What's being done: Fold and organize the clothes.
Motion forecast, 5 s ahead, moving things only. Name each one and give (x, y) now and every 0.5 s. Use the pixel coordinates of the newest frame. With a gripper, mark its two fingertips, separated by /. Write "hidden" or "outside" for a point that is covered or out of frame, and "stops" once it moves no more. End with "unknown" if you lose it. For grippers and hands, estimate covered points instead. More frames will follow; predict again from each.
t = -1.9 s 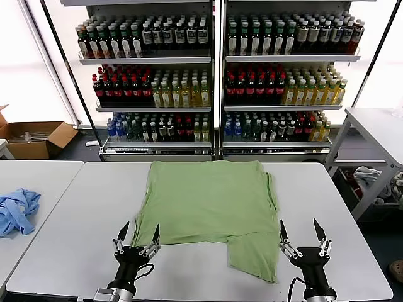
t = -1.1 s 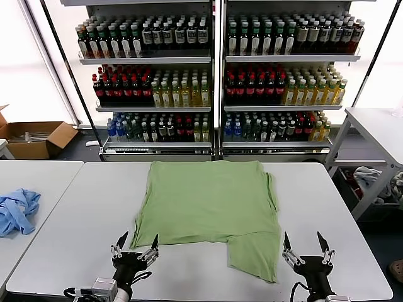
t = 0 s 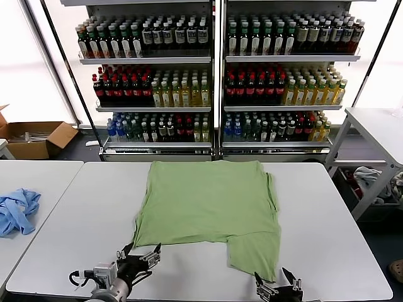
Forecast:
green polo shirt: (212, 204) (212, 204) (212, 204) (212, 204) (212, 203) (212, 201) (212, 195) (212, 189) (210, 186) stops
robot's left gripper: (132, 242)/(158, 243) (127, 241)/(151, 240) (132, 240)/(144, 239) (141, 244)/(142, 244) (141, 237)/(142, 237) (146, 219)/(147, 219) (148, 201)/(149, 201) (147, 191)/(149, 191) (143, 191)/(144, 190) (141, 190)/(147, 189) (131, 183)/(150, 181)
robot's right gripper: (282, 272)/(255, 275) (280, 271)/(254, 275) (272, 271)/(261, 273) (270, 268)/(268, 268) (277, 250)/(275, 251) (283, 231)/(281, 231) (280, 203)/(278, 204) (272, 182)/(270, 182) (263, 177)/(262, 178) (264, 177)/(262, 177) (273, 168)/(263, 170)

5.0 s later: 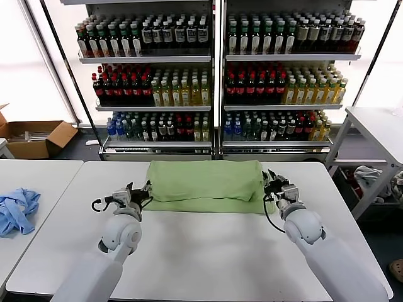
green polo shirt: (208, 186) (208, 186) (208, 186) (208, 186) (208, 186) (209, 189) (210, 193) (210, 198) (209, 214) (207, 231) (208, 243)
robot's left gripper: (131, 183)/(150, 181) (128, 188)/(151, 186) (128, 201)/(150, 200) (126, 203)/(148, 201) (132, 205)/(151, 204) (139, 206)/(149, 205) (142, 206)/(143, 206) (130, 219)/(131, 219) (121, 245)/(122, 245) (115, 261)/(117, 260) (110, 275)/(113, 274)
robot's right gripper: (273, 168)/(263, 170) (288, 181)/(265, 185) (288, 202)/(266, 205) (282, 206)/(264, 208) (276, 206)/(263, 208) (268, 206)/(265, 207) (274, 208)/(272, 208) (280, 234)/(279, 234) (284, 267)/(282, 268) (287, 276)/(285, 277) (291, 277)/(288, 278)

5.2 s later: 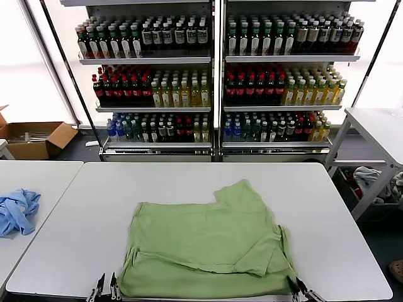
green polo shirt: (210, 246) (210, 246) (210, 246) (210, 246) (210, 246) (210, 246) (210, 246) (210, 247) (210, 247) (210, 248) (209, 254)
robot's left gripper: (102, 275)/(112, 274) (83, 251)/(115, 248) (112, 213)/(140, 214) (132, 203)/(156, 208) (130, 201)/(152, 205) (130, 204)/(152, 206) (135, 207)/(150, 208) (145, 210)/(147, 211) (145, 206)/(146, 206) (140, 203)/(141, 203) (137, 219)/(138, 219)
robot's right gripper: (298, 275)/(288, 279) (317, 252)/(289, 258) (301, 201)/(275, 204) (269, 182)/(248, 186) (257, 177)/(237, 182) (252, 177)/(234, 183) (250, 182)/(234, 187) (244, 189)/(238, 191) (244, 190)/(243, 190) (252, 185)/(250, 185) (256, 203)/(255, 204)

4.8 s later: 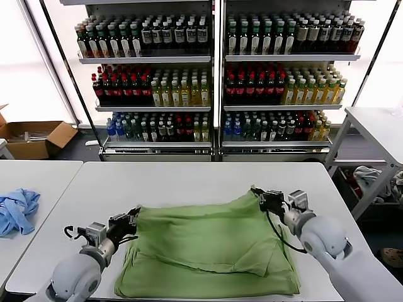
green polo shirt: (210, 250) (209, 260) (208, 264) stops
robot's left gripper: (138, 210)/(140, 211) (135, 228)/(137, 229) (136, 239)/(138, 239) (132, 245)/(133, 245) (135, 248)/(137, 249) (126, 249)/(138, 254) (109, 235)/(137, 244) (119, 247)/(147, 251) (121, 258)/(148, 257) (125, 262)/(145, 260) (139, 262)/(144, 261)
robot's right gripper: (254, 194)/(253, 194) (262, 218)/(260, 219) (267, 239)/(266, 240) (271, 252)/(270, 253) (274, 259)/(272, 260) (299, 253)/(285, 257) (326, 231)/(297, 234) (341, 217)/(313, 216) (354, 212)/(326, 209) (357, 210)/(329, 206) (353, 209)/(326, 206)

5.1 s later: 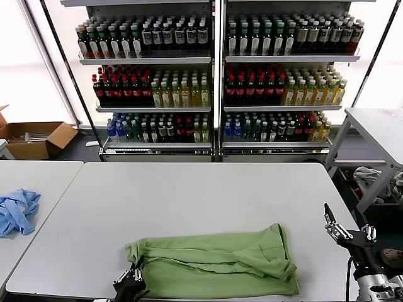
green polo shirt: (211, 265) (184, 257) (132, 246) (138, 245) (149, 245) (153, 246) (156, 247) stops
robot's left gripper: (140, 260)/(143, 260) (109, 234)/(111, 234) (50, 215)/(52, 215) (105, 214)/(107, 214) (149, 222)/(151, 222) (173, 229)/(175, 229) (183, 233)/(196, 235) (194, 234)/(221, 241) (137, 217)/(163, 216) (118, 226)/(145, 226) (115, 234)/(140, 235)
robot's right gripper: (353, 209)/(325, 205) (350, 205)/(322, 201) (347, 203)/(320, 200) (349, 205)/(322, 201) (347, 205)/(320, 202) (346, 204)/(318, 202) (344, 204)/(316, 201) (340, 201)/(312, 199) (336, 199)/(308, 198) (336, 200)/(308, 201) (350, 207)/(320, 207)

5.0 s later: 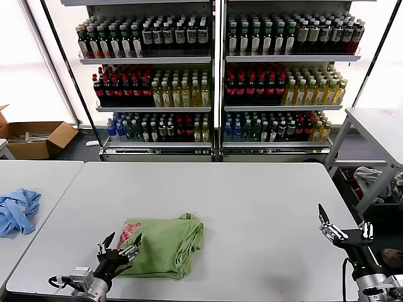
green polo shirt: (157, 247) (157, 247) (157, 247) (157, 247) (127, 235) (77, 219) (82, 218) (125, 225) (150, 229) stops
robot's left gripper: (115, 234)/(140, 235) (111, 241)/(136, 240) (120, 243)/(141, 242) (131, 241)/(137, 241) (108, 226)/(111, 226) (48, 184)/(50, 184) (114, 212)/(116, 213) (160, 215)/(164, 216) (175, 203)/(194, 213) (138, 184)/(168, 193) (126, 189)/(157, 196)
robot's right gripper: (350, 207)/(320, 207) (356, 215)/(326, 214) (355, 221)/(325, 220) (352, 221)/(322, 220) (345, 217)/(316, 216) (342, 211)/(314, 211) (341, 214)/(312, 213) (341, 213)/(312, 213) (337, 210)/(309, 210) (300, 201)/(274, 202) (225, 210)/(202, 214)

